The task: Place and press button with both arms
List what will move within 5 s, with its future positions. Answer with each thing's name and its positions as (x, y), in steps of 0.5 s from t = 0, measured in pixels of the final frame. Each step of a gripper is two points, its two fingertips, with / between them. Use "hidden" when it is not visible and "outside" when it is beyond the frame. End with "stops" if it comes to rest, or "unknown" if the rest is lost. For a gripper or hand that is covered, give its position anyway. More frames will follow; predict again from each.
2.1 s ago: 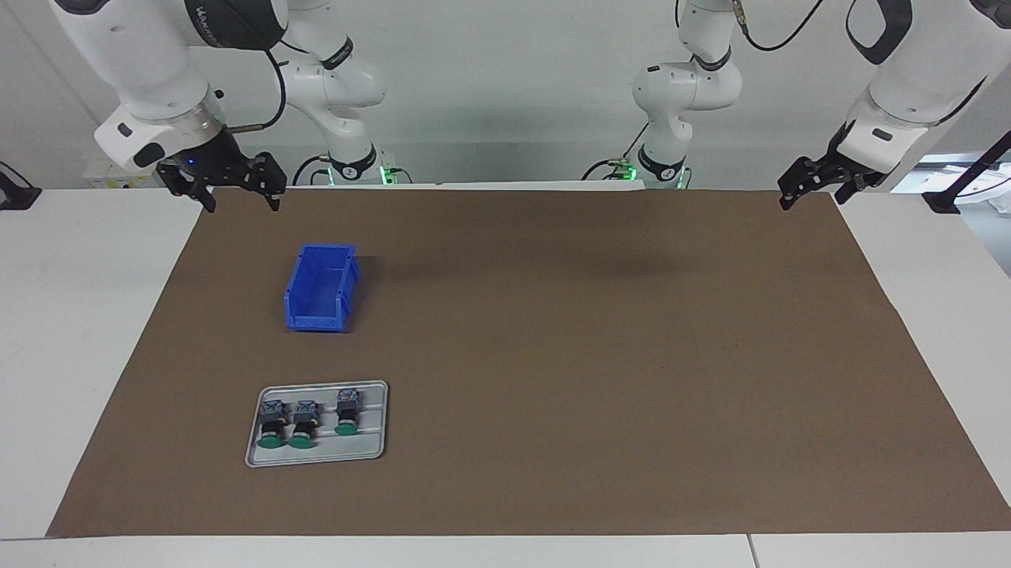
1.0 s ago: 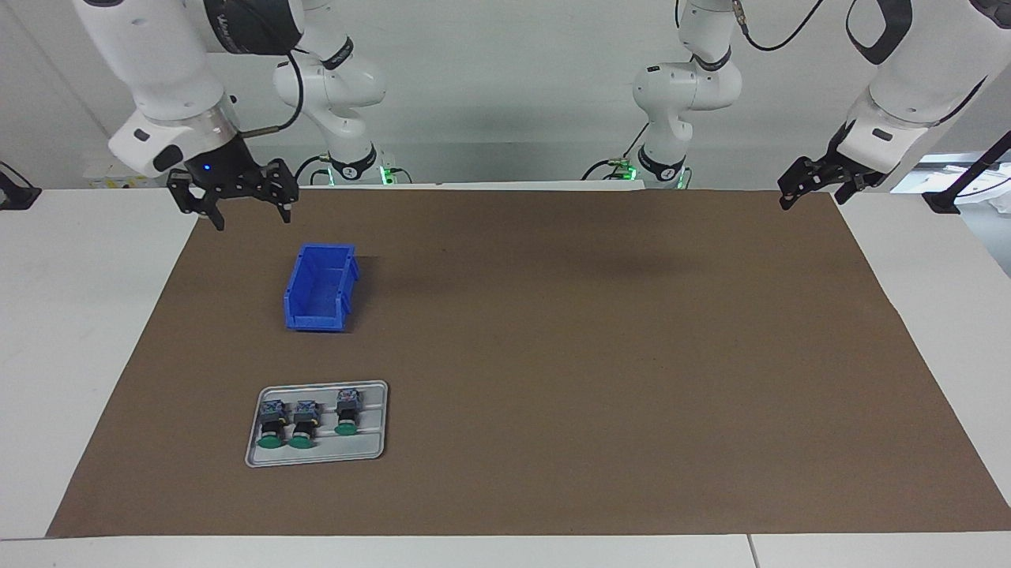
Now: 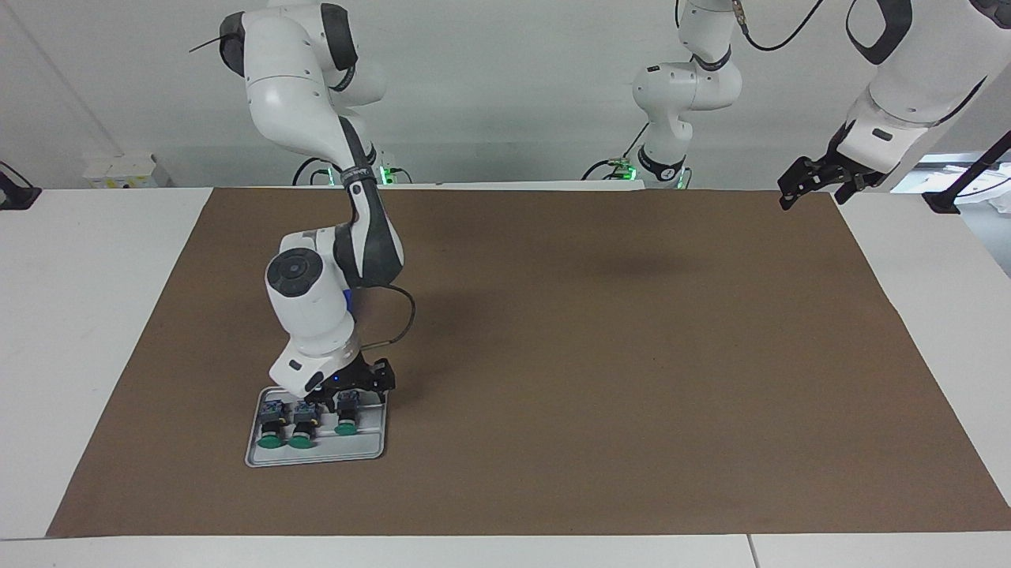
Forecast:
green push button: (348, 412) (348, 412) (348, 412) (345, 404) (392, 361) (468, 307) (509, 314) (509, 323) stops
robot's left gripper: (788, 204)/(839, 198) (788, 204)/(839, 198) (787, 204)/(838, 198) (787, 204)/(838, 198) (787, 204)/(838, 198) (785, 204)/(837, 198) (786, 204)/(837, 198) (786, 204)/(837, 198) (786, 204)/(837, 198) (783, 208)/(832, 199) (745, 223)/(787, 204)
robot's right gripper: (334, 408)/(380, 400) (330, 407)/(375, 399) (332, 405)/(368, 399) (340, 404)/(361, 401) (364, 331)/(385, 332) (470, 294)/(486, 304) (516, 309)/(522, 324) (519, 318)/(522, 333) (517, 304)/(528, 337) (451, 275)/(473, 311) (315, 224)/(352, 253)

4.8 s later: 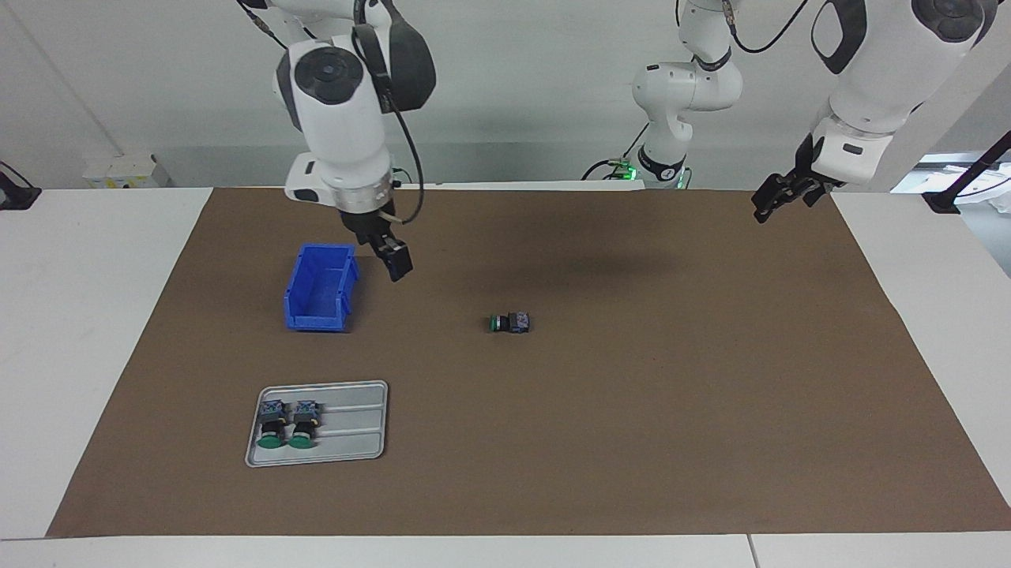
robot's left gripper: (763, 217)/(809, 202) (700, 240)/(736, 216) (649, 264)/(677, 233) (587, 288)/(605, 251) (537, 304)/(548, 266) (509, 327)/(514, 290) (509, 339)/(510, 302) (502, 342)/(503, 307) (504, 341)/(504, 317) (504, 337)/(504, 324) (520, 333)/(519, 320)
robot's right gripper: (367, 243)/(397, 277) (236, 196)/(286, 212) (204, 214)/(262, 209) (214, 209)/(272, 204) (210, 210)/(267, 206) (205, 213)/(261, 211) stops

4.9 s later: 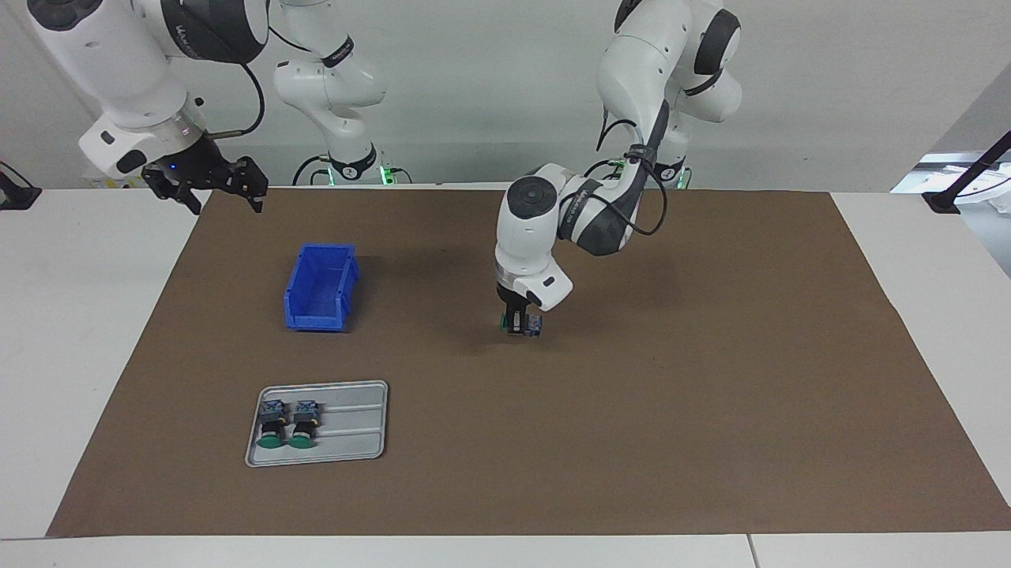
green push button: (521, 323) (527, 322) (533, 321) (545, 321) (558, 322) (557, 320) (546, 316) (536, 314) stops
robot's left gripper: (512, 334)/(512, 321) (530, 322)/(530, 307) (527, 329)/(526, 315) (542, 333)/(539, 320) (553, 331)/(550, 318) (552, 327)/(547, 314) (541, 322)/(537, 310) (530, 320)/(526, 308) stops

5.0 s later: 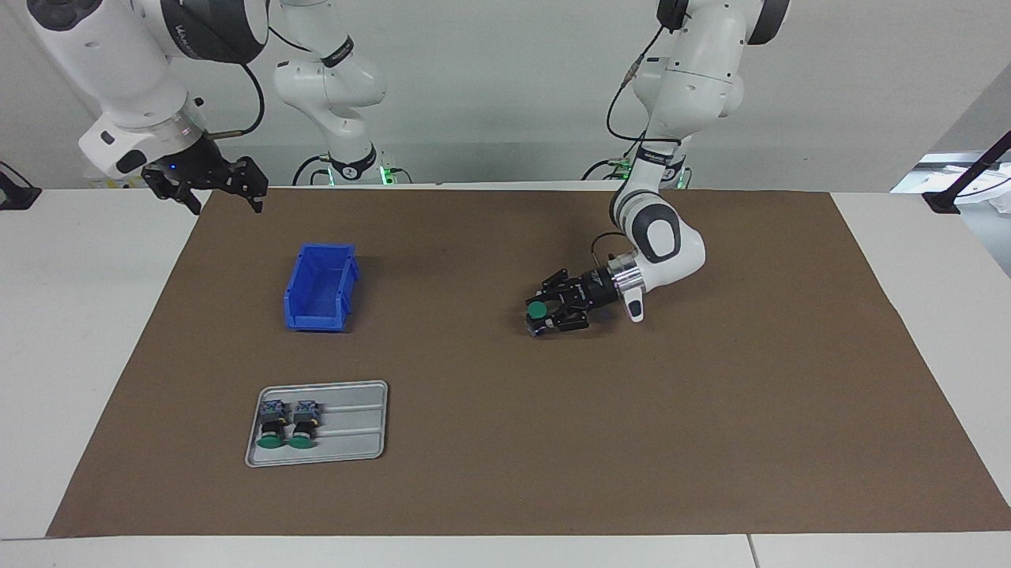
robot's left gripper: (535, 327)/(529, 307) (549, 336)/(535, 304) (562, 331)/(549, 301) (588, 326)/(583, 300) (603, 316)/(614, 297) (621, 306)/(646, 290) (619, 300)/(656, 288) (573, 293)/(594, 286) (547, 300)/(548, 299) (543, 309)/(544, 309) (538, 311)/(538, 311)

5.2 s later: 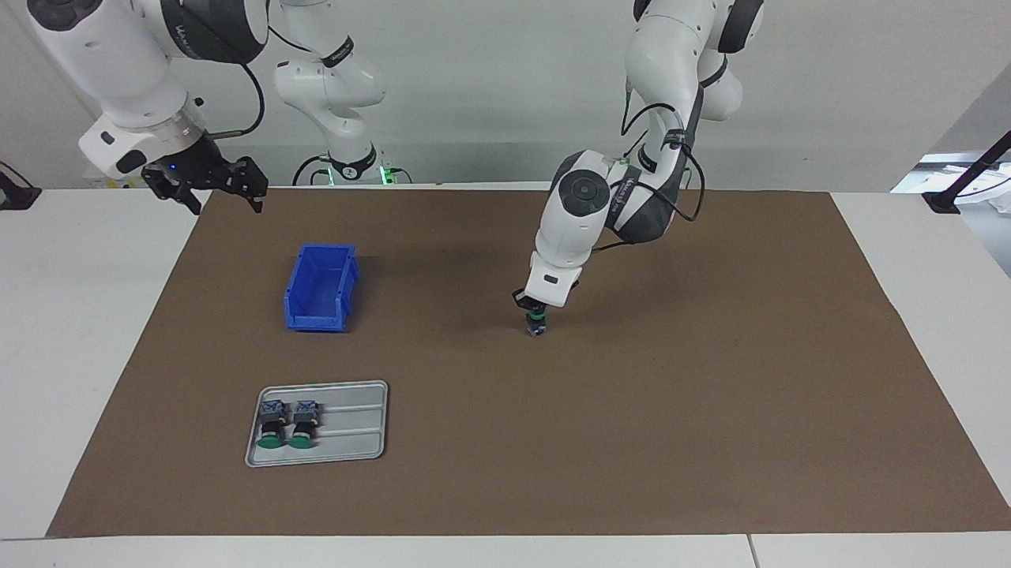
green push button: (537, 319) (537, 319) (537, 319) (537, 319) (537, 319) (537, 319) (537, 319) (537, 319) (495, 308) (416, 289) (338, 270)
robot's left gripper: (538, 311)/(538, 311) (537, 312)/(537, 312) (537, 312)/(538, 311) (539, 305)/(554, 299) (602, 304)/(639, 293) (725, 284)/(769, 277) (778, 252)/(824, 246) (777, 222)/(824, 217) (781, 218)/(831, 213) stops
robot's right gripper: (200, 209)/(257, 208) (200, 209)/(257, 208) (200, 209)/(257, 208) (200, 209)/(257, 208) (204, 211)/(260, 207) (365, 227)/(420, 218) (507, 293)/(553, 283) (528, 320)/(566, 304) (531, 323)/(552, 313) (443, 321)/(460, 317) (320, 271)/(337, 269)

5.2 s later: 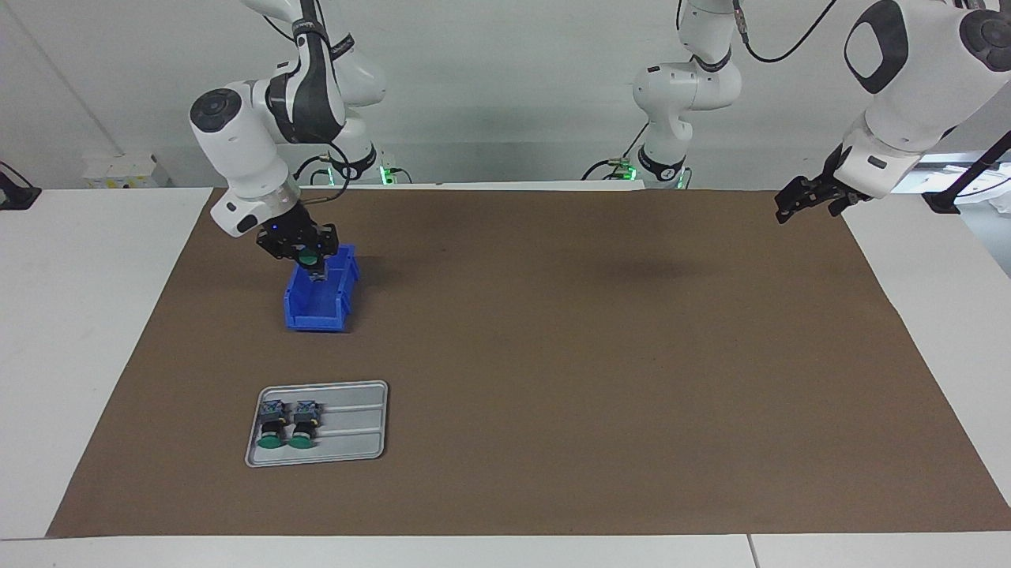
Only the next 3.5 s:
green push button: (313, 263) (316, 282) stops
robot's right gripper: (308, 266)/(325, 265) (311, 282)/(327, 282) (316, 287)/(331, 287) (312, 286)/(334, 287) (308, 285)/(332, 285) (276, 252)/(317, 250) (224, 205)/(280, 204) (212, 217)/(270, 218)

